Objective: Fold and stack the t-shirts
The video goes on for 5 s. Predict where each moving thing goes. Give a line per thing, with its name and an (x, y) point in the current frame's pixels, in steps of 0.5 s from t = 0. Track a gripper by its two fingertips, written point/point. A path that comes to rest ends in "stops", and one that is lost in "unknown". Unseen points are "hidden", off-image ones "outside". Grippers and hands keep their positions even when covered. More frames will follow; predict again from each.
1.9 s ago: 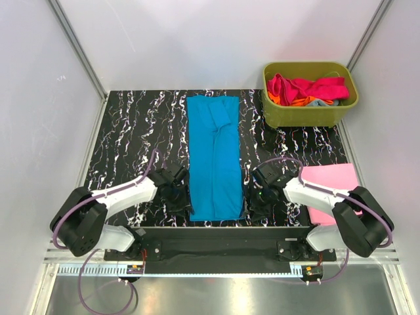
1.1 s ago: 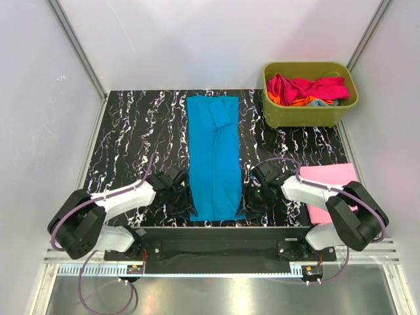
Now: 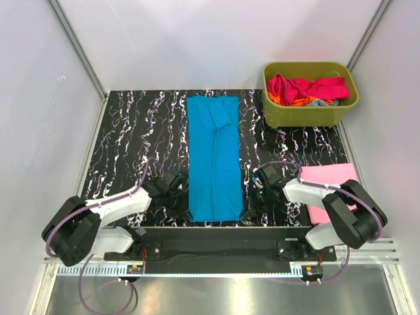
blue t-shirt: (215, 159) (214, 161) (214, 161) (214, 156) (214, 147) (213, 140) (214, 138) (214, 136) stops
robot's left gripper: (192, 218)/(192, 218) (189, 220)/(189, 220) (191, 221)/(191, 221) (191, 221)/(191, 221) (196, 184)/(196, 184) (190, 150)/(190, 150) (192, 141)/(192, 141) (192, 141)/(192, 141) (192, 134)/(192, 134) (192, 131)/(192, 131) (187, 130)/(192, 126)
robot's right gripper: (241, 217)/(241, 217) (242, 218)/(242, 218) (242, 219)/(242, 219) (243, 219)/(243, 219) (238, 185)/(238, 185) (237, 147)/(237, 147) (237, 142)/(237, 142) (237, 138)/(237, 138) (237, 135)/(237, 135) (236, 128)/(236, 128) (236, 124)/(240, 127)

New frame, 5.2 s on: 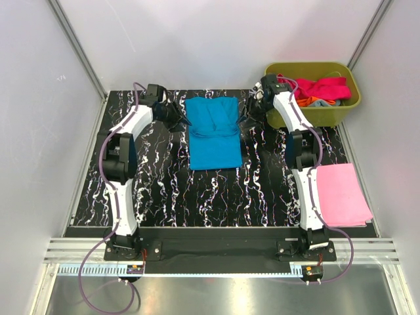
robot's left gripper: (185, 129)/(191, 124) (201, 143)/(206, 140) (202, 143)/(206, 141) (197, 122)/(201, 119) (194, 124)/(198, 120) (200, 133)/(204, 129) (204, 149)/(208, 146) (201, 158)/(206, 155) (195, 169)/(200, 167) (189, 173)/(193, 171) (187, 185)/(193, 178)
robot's right gripper: (237, 124)/(243, 128) (226, 140)/(236, 142) (227, 135)/(236, 137) (230, 118)/(239, 119) (233, 120)/(239, 122) (218, 125)/(218, 125) (224, 124)/(224, 124) (224, 133)/(229, 135) (226, 158)/(230, 159) (237, 167)/(244, 169) (237, 168)/(245, 177)

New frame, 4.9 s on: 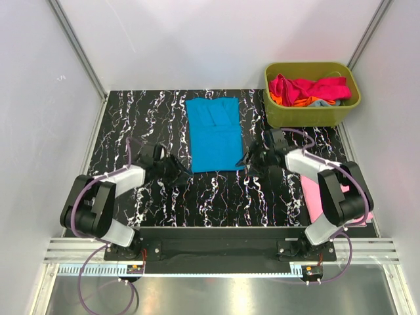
blue t-shirt: (215, 135) (215, 135) (215, 135) (214, 136) (214, 150) (217, 174) (218, 187) (218, 181) (216, 174) (219, 168) (219, 164)
robot's left gripper: (187, 181)/(193, 175) (190, 177)/(193, 170) (194, 173)/(196, 165) (195, 168)/(195, 168) (190, 181)/(190, 181) (183, 201)/(183, 201) (181, 211)/(181, 211) (187, 181)/(187, 181) (189, 152)/(189, 152) (194, 141)/(194, 141) (194, 139)/(197, 135)
robot's right gripper: (237, 165)/(246, 173) (238, 165)/(241, 173) (238, 163)/(240, 170) (238, 166)/(238, 166) (236, 175)/(236, 175) (246, 209)/(246, 209) (251, 218)/(251, 218) (245, 187)/(245, 187) (245, 163)/(245, 163) (248, 154)/(248, 154) (247, 147)/(251, 152)

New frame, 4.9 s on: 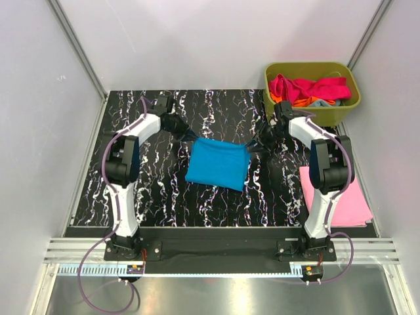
robot's left gripper: (195, 138)/(197, 136) (189, 132)/(195, 127) (202, 165)/(204, 163) (200, 163)/(203, 161) (198, 181)/(201, 179) (200, 172)/(204, 170) (218, 180)/(221, 178) (212, 176)/(220, 174) (204, 169)/(212, 166) (186, 171)/(193, 167) (182, 170)/(189, 166)
robot's right gripper: (246, 147)/(249, 151) (248, 143)/(256, 148) (229, 165)/(229, 166) (239, 165)/(240, 166) (225, 180)/(227, 182) (237, 174)/(241, 177) (240, 148)/(240, 148) (250, 149)/(257, 155) (240, 155)/(253, 165) (236, 154)/(249, 164) (239, 158)/(242, 160)

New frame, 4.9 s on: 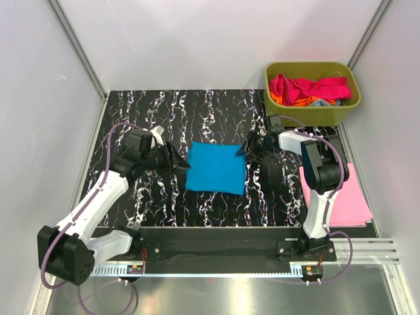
blue t-shirt: (216, 168) (237, 166) (265, 163) (301, 159) (314, 159) (327, 157) (326, 159) (326, 168) (327, 174) (328, 180) (329, 184)
robot's left gripper: (183, 170)/(190, 166) (179, 173)/(186, 169) (185, 183)/(193, 181) (188, 189)/(196, 188) (185, 187)/(192, 185) (185, 187)/(192, 185) (187, 188)/(193, 186) stops
robot's right gripper: (237, 156)/(243, 161) (252, 164)/(252, 164) (291, 155)/(291, 155) (325, 147)/(325, 147) (337, 141)/(337, 141) (348, 139)/(348, 139) (345, 143)/(345, 143) (350, 160)/(350, 160) (352, 168)/(352, 168) (355, 181)/(355, 181) (352, 189)/(352, 189)

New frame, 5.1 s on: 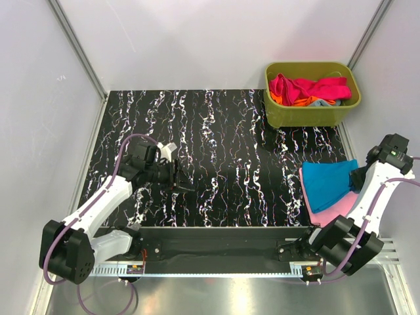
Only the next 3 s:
blue t-shirt: (329, 184) (331, 187) (332, 189) (334, 192) (335, 196) stops
robot's left gripper: (188, 190)/(194, 188) (188, 191)/(195, 189) (188, 190)/(195, 188) (187, 189)/(194, 187) (186, 191)/(192, 188) (181, 201)/(188, 198) (184, 200)/(189, 196)
robot's right gripper: (352, 190)/(352, 190) (354, 198)/(354, 198) (357, 201)/(357, 201) (362, 199)/(366, 205) (314, 158)/(320, 166) (257, 178)/(264, 192) (251, 180)/(254, 192)

